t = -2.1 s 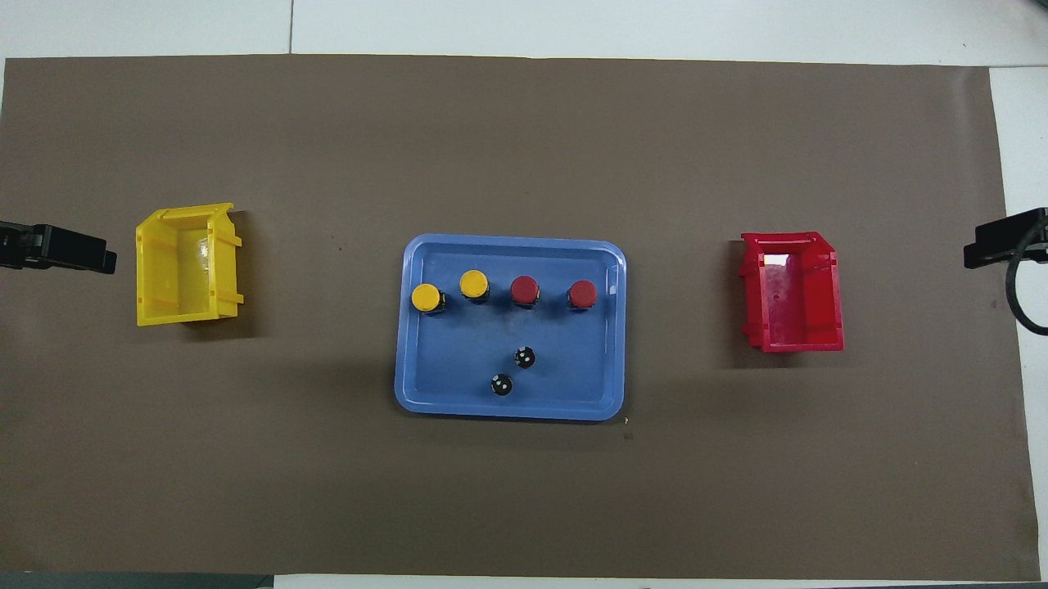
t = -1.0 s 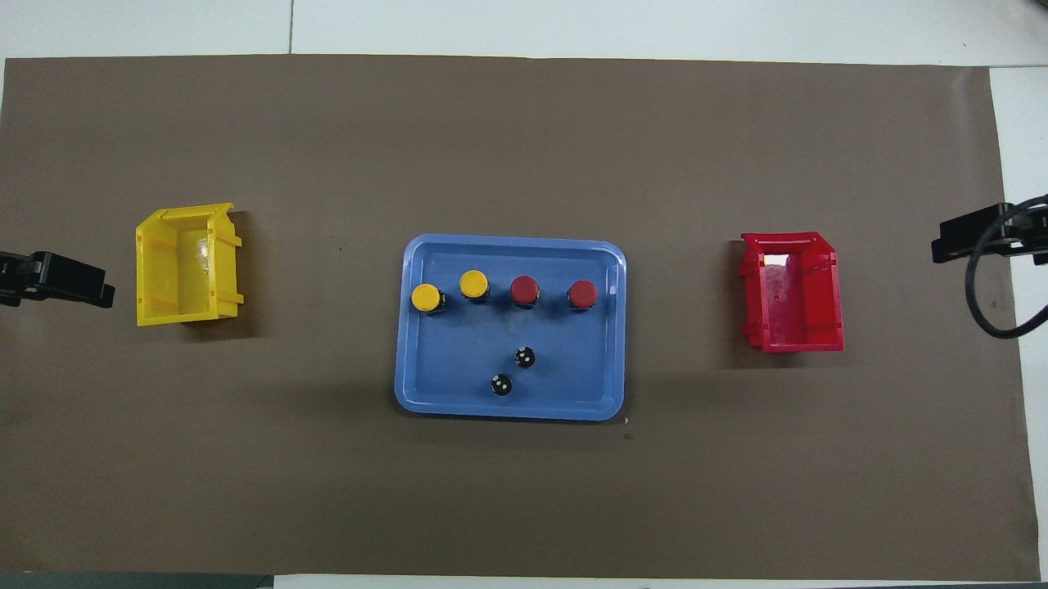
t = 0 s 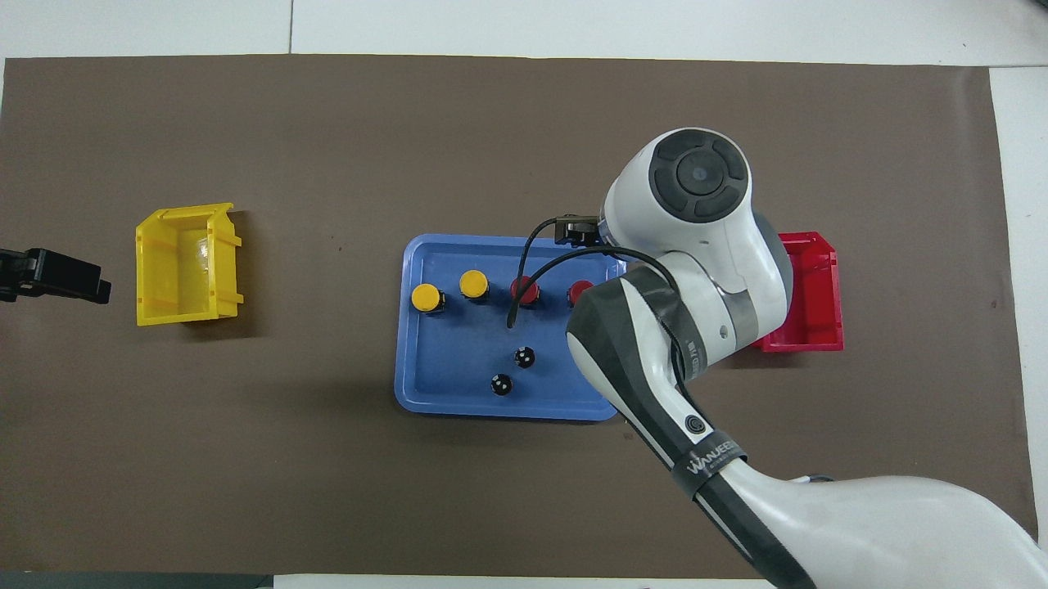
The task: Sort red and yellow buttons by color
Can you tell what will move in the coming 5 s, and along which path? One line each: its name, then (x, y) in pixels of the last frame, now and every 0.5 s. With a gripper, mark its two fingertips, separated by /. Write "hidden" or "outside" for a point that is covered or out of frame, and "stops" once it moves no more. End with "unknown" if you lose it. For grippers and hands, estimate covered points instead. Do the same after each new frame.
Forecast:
red button: (581, 294) (581, 294) (581, 294) (581, 294) hidden hidden (823, 256) (804, 288) hidden (794, 317) hidden
robot's left gripper: (97, 291)/(10, 291) (96, 291)/(9, 291) (85, 291)/outside (65, 287)/outside (64, 277)/outside (75, 256)/outside (269, 248)/(195, 253) (412, 272)/(349, 272) (441, 286)/(383, 286) (442, 289)/(388, 289) (438, 288)/(410, 289)
robot's right gripper: (644, 241)/(579, 237) (624, 261)/(565, 259) (620, 275)/(565, 274) (612, 286)/(562, 286) (602, 292)/(566, 293) (651, 261)/(622, 261) (845, 248)/(815, 251) (822, 282)/(795, 285) (811, 310)/(785, 314) (822, 308)/(788, 314) (781, 246)/(731, 251)

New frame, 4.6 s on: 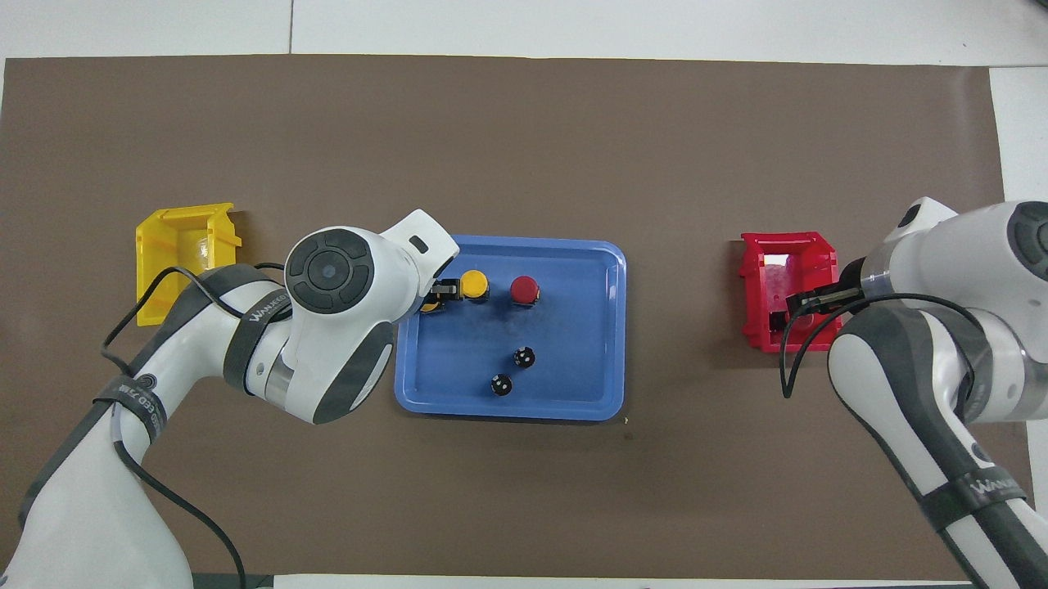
red button: (524, 291) (524, 291) (524, 291) (524, 291) hidden hidden hidden (802, 236) (797, 253) (792, 266) (791, 268)
yellow button: (427, 298) (423, 302) (389, 303) (209, 283) (147, 276) (168, 282) (181, 290) (182, 291) hidden (182, 291) (182, 291)
robot's left gripper: (442, 289)/(391, 289) (437, 288)/(411, 289) (416, 294)/(387, 295) (210, 268)/(178, 269) (144, 262)/(114, 261) (169, 266)/(141, 265) (188, 283)/(161, 282) (188, 279)/(151, 278) (270, 244)/(211, 250) (466, 269)/(410, 282) (490, 266)/(440, 276)
robot's right gripper: (833, 297)/(795, 304) (727, 245)/(677, 248) (661, 250)/(612, 249) (550, 269)/(503, 264) (549, 276)/(502, 273) (548, 283)/(508, 280) (551, 273)/(525, 271) (760, 218)/(729, 218) (816, 234)/(787, 237) (816, 254)/(789, 256) (807, 262)/(777, 265)

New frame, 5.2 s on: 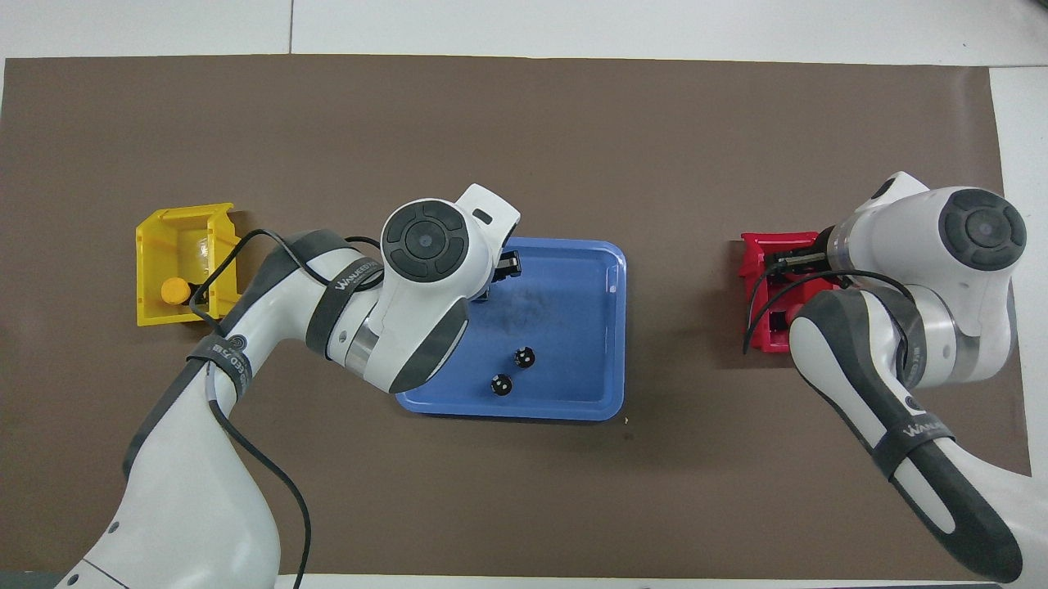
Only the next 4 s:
yellow button: hidden hidden hidden (184, 205) (155, 220) (177, 244) stops
robot's left gripper: (495, 269)/(445, 280) (484, 274)/(458, 279) (386, 222)/(356, 229) (193, 192)/(161, 195) (153, 207)/(123, 212) (181, 229)/(153, 234) (196, 238)/(159, 245) (173, 215)/(122, 224) (94, 206)/(9, 213)
robot's right gripper: (820, 257)/(776, 262) (896, 235)/(821, 243) (1033, 271)/(936, 273) outside/(958, 272) stops

